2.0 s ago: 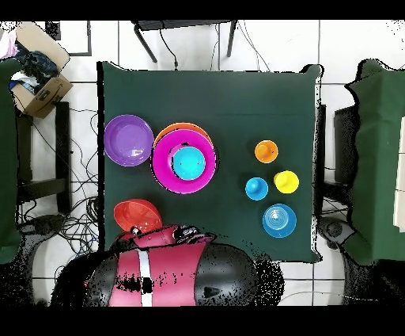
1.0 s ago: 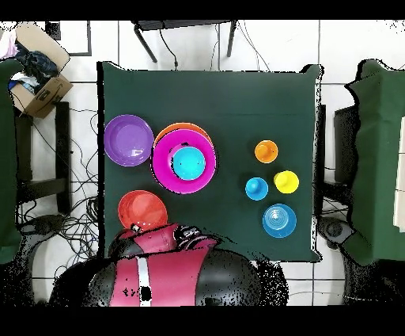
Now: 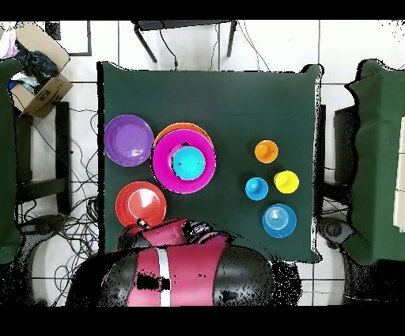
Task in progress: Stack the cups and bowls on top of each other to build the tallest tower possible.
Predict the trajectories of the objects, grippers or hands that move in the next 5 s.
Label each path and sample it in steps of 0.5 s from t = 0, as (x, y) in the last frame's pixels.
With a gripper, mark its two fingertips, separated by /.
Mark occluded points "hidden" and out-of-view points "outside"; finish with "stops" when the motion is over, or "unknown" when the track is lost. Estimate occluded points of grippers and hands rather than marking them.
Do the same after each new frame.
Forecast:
red bowl: (141, 206) (141, 211) (140, 210) (142, 206) (145, 201) (148, 205) (150, 217) (145, 222) (146, 224) (148, 228) (154, 225)
gripper: (129, 230)/(138, 222) (130, 231)/(138, 223) (130, 230)/(137, 223) (130, 227)/(135, 222) (131, 222)/(134, 219) (132, 223)/(133, 222) (126, 230)/(126, 230) (122, 235)/(122, 235) (121, 238)/(121, 238) (121, 242)/(121, 242) (129, 237)/(129, 237)

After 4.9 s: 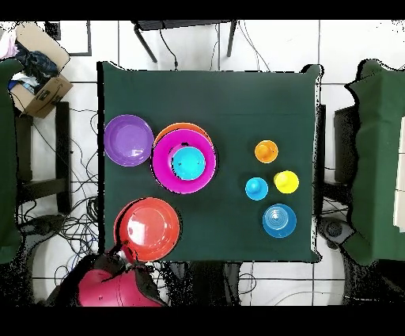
red bowl: (149, 229) (166, 216) (173, 178) (173, 159) (184, 156) (188, 156) (190, 156) (191, 156) (193, 155) (196, 155) (197, 155)
gripper: (124, 241)/(124, 241) (138, 219)/(138, 219) (143, 183)/(143, 183) (146, 167)/(146, 167) (159, 165)/(159, 165) (163, 168)/(163, 168) (164, 170)/(164, 170) (166, 170)/(166, 170) (169, 168)/(169, 168) (173, 169)/(173, 169) (173, 169)/(173, 169)

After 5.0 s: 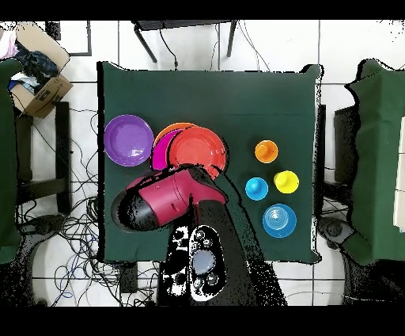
red bowl: (197, 155) (194, 159) (193, 161) (193, 161) stops
gripper: (173, 169)/(173, 169) (171, 170)/(174, 168) (166, 172)/(177, 165) (164, 171)/(175, 164) (168, 168)/(182, 162) (177, 163)/(190, 158) (195, 166)/(208, 160) (227, 171)/(239, 163) (232, 153)/(243, 144) (233, 146)/(242, 137) (245, 147)/(254, 137)

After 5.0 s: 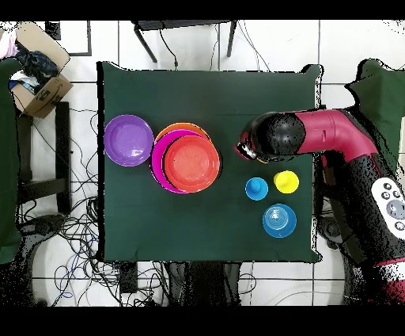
gripper: (246, 147)/(255, 137) (257, 149)/(267, 139) (260, 157)/(270, 147) (257, 169)/(267, 159) (248, 173)/(256, 164) (243, 177)/(251, 168) (242, 177)/(250, 168) (240, 174)/(248, 164) (241, 175)/(249, 165) (246, 174)/(254, 164) (253, 178)/(261, 167)

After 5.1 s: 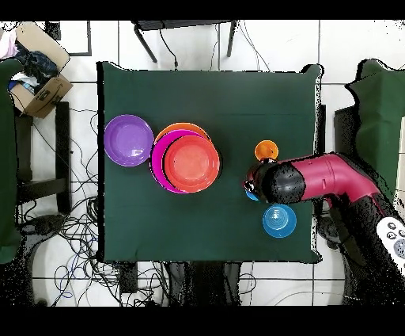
gripper: (253, 178)/(261, 168) (249, 188)/(257, 178) (246, 190)/(254, 180) (249, 191)/(257, 181) (249, 195)/(256, 185) (247, 198)/(254, 189) (247, 200)/(255, 191) (248, 201)/(255, 192) (250, 201)/(257, 192) (255, 201)/(262, 191) (256, 200)/(263, 191)

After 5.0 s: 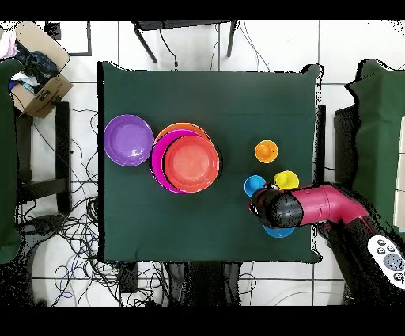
small blue cup: (255, 186) (255, 186) (255, 187) (254, 191) (253, 191) (256, 191) (250, 192) (246, 191) (251, 189) (262, 187) (251, 191)
gripper: (256, 200)/(263, 191) (253, 202)/(260, 192) (245, 205)/(252, 196) (240, 209)/(247, 199) (240, 207)/(247, 197) (240, 204)/(247, 195) (236, 205)/(242, 195) (239, 202)/(242, 197) (244, 199)/(246, 196) (256, 196)/(256, 196) (244, 200)/(244, 200)

